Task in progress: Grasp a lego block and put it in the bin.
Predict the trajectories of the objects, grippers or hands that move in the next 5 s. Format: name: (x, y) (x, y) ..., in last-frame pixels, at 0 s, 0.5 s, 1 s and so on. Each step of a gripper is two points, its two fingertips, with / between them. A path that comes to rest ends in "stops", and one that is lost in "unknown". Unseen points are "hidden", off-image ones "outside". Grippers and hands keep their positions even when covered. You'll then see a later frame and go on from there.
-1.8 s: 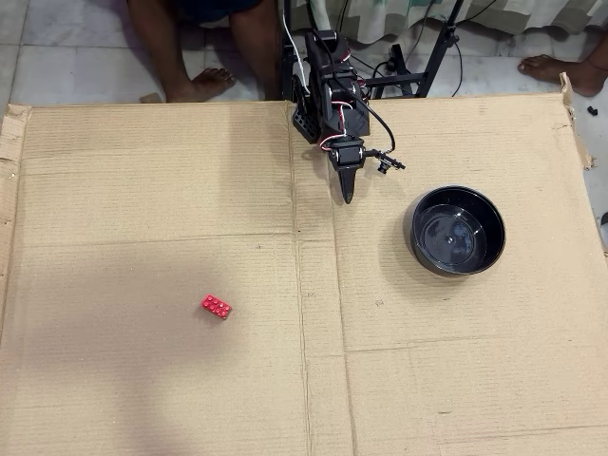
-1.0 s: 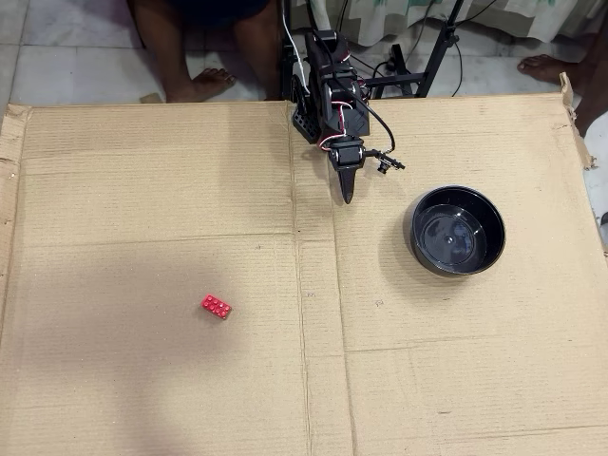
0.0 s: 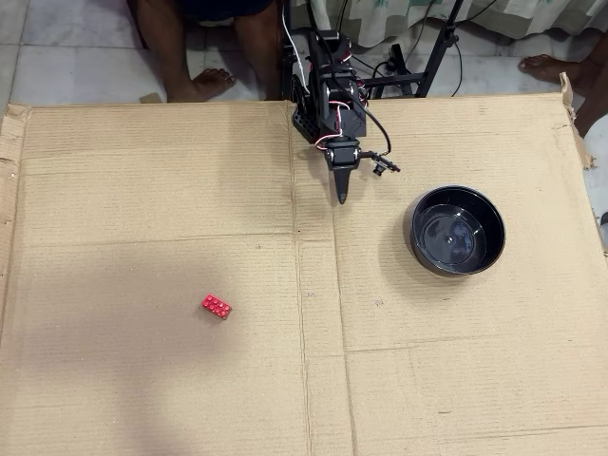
gripper: (342, 204)/(342, 204) (339, 201)/(337, 202) (342, 203)/(315, 210) (308, 236)/(286, 244) (255, 280)/(233, 293) (215, 290)/(188, 301) (218, 272)/(181, 294) (234, 289)/(201, 314) (229, 305)/(203, 326) (228, 307)/(219, 314) (229, 307)/(220, 313)

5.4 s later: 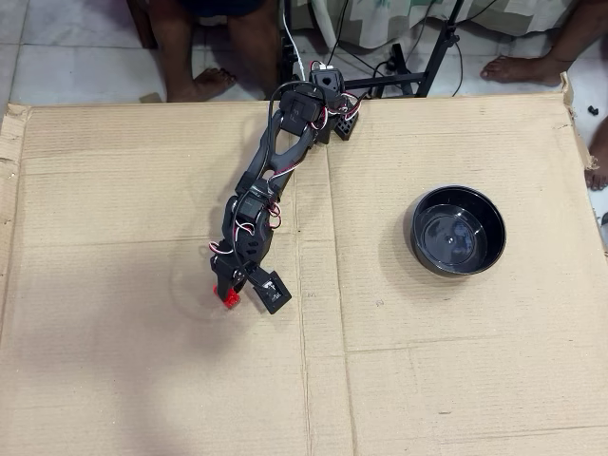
red lego block: (226, 295) (228, 292) (229, 291) (229, 291) (229, 291) (235, 288) (253, 288) (304, 273) (379, 243) (429, 231) (459, 236)
gripper: (234, 296)/(226, 303) (253, 283)/(246, 291) (246, 282)/(227, 298) (235, 284)/(213, 300) (233, 281)/(211, 297) (235, 283)/(227, 289) (244, 287)/(236, 293) (291, 274)/(286, 281) (368, 244)/(368, 251) (450, 224)/(455, 229) (459, 209)/(470, 219)

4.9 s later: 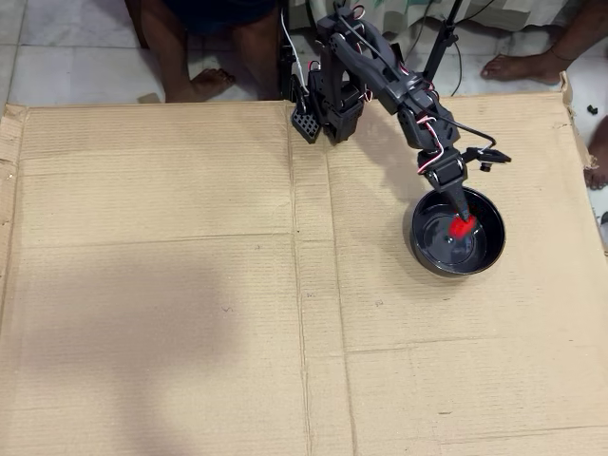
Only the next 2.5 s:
red lego block: (463, 226) (451, 256) stops
gripper: (461, 214)/(468, 221) (442, 200)/(452, 209) (375, 204)/(372, 205) (349, 211)/(341, 210) (343, 207)/(343, 208) (340, 204)/(340, 204)

